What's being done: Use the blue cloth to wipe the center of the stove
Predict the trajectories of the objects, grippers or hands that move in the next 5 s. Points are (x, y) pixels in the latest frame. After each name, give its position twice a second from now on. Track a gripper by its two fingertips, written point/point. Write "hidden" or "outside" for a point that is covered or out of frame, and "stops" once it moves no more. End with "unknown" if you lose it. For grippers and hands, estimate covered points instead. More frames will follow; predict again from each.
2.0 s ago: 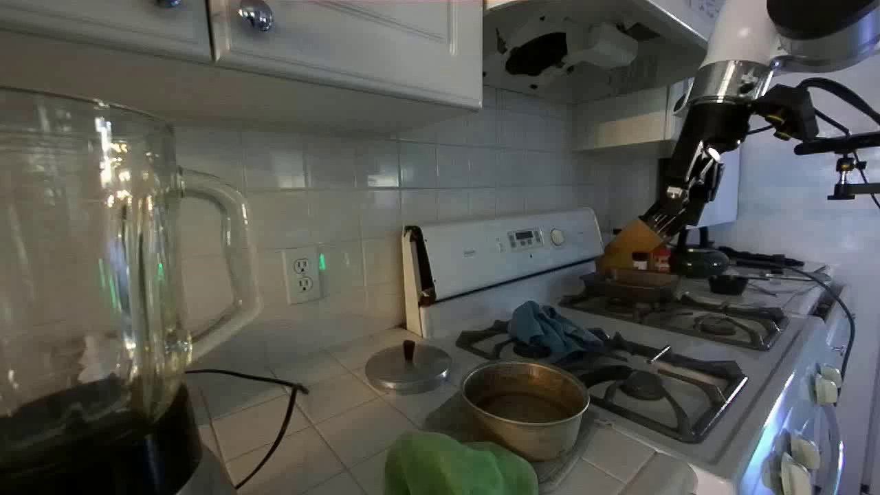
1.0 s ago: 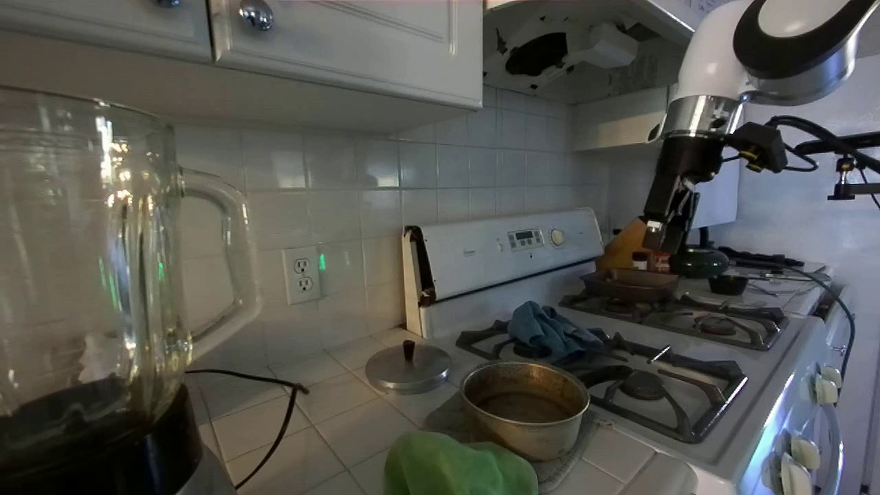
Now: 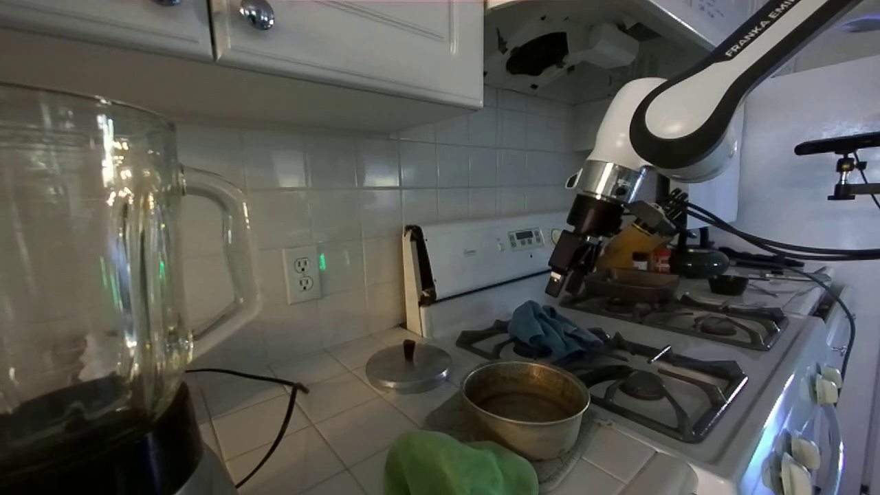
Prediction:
blue cloth: (550, 333) (550, 333) (550, 333) (550, 333) (550, 333) (557, 324) (577, 311) (587, 302) (593, 301) (603, 308) (612, 315)
gripper: (571, 294)/(552, 296) (569, 294)/(549, 296) (557, 303)/(534, 307) (546, 311)/(522, 317) (538, 315)/(518, 323) (544, 290)/(537, 293) (574, 278)/(572, 279) (593, 265)/(590, 266) (602, 262)/(600, 263) (624, 268)/(611, 275) (618, 274)/(589, 286)

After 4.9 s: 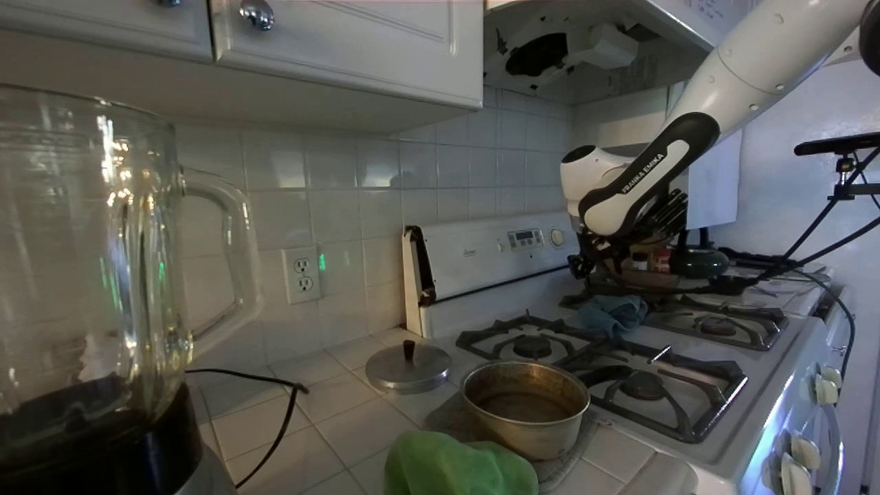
blue cloth: (612, 315) (612, 315) (612, 315) (619, 319) (638, 327) (664, 335) (691, 343) (709, 347) (701, 347) (675, 344) (648, 338)
gripper: (618, 273)/(590, 285) (615, 293)/(594, 301) (593, 308)/(589, 309) (607, 320)/(607, 320) (633, 325)/(632, 326) (659, 333)/(659, 333) (684, 342)/(684, 343) (703, 350)/(703, 350) (690, 353)/(690, 353) (655, 349)/(655, 349) (619, 340)/(619, 340)

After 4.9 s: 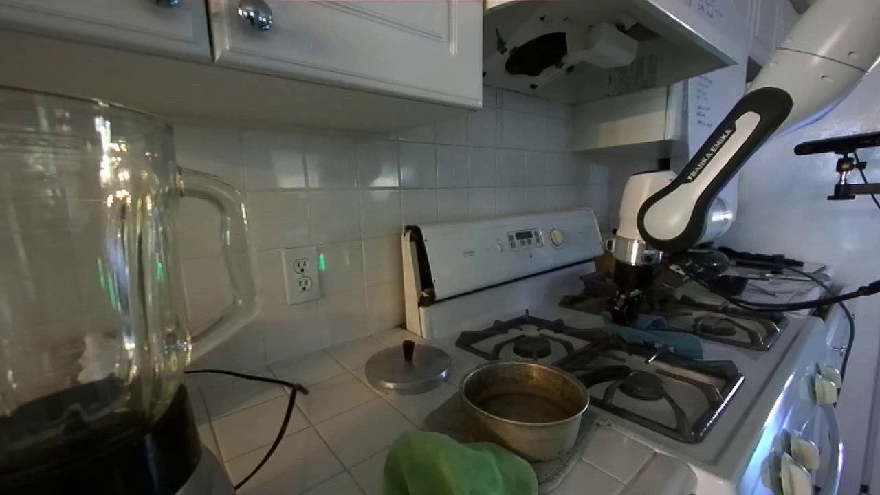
blue cloth: (652, 340) (625, 332) (601, 327) (586, 324) (574, 321) (563, 318) (560, 317) (567, 318) (577, 319) (589, 322) (610, 325)
gripper: (623, 341)/(623, 341) (595, 334)/(595, 334) (574, 328)/(574, 328) (560, 324)/(560, 324) (550, 321)/(549, 322) (543, 319)/(542, 319) (548, 311)/(548, 311) (567, 316)/(567, 316) (588, 320)/(588, 321) (615, 322)/(615, 322) (637, 326)/(637, 326)

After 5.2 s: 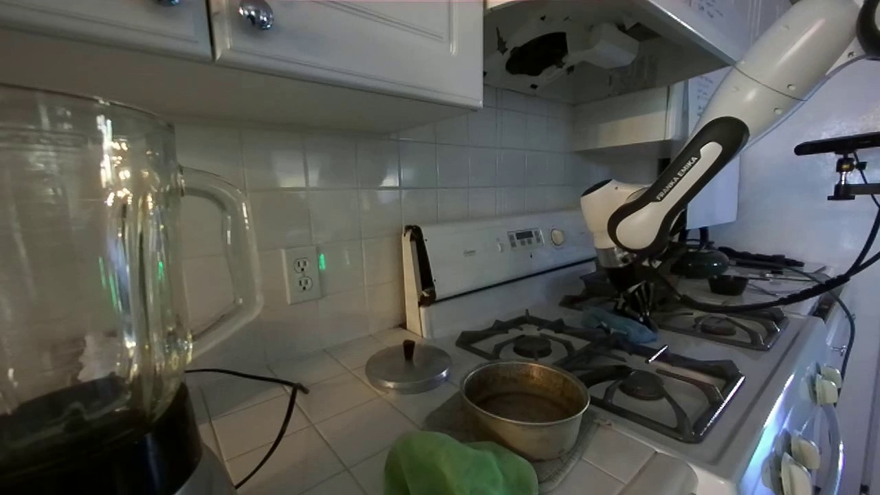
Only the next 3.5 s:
blue cloth: (619, 327) (641, 332) (662, 337) (679, 340) (701, 346) (709, 348) stops
gripper: (646, 328)/(646, 328) (670, 333)/(670, 334) (694, 340)/(694, 340) (714, 346)/(713, 346) (740, 353)/(739, 353) (764, 351)/(754, 361) (771, 331)/(749, 351) (763, 305)/(734, 322)

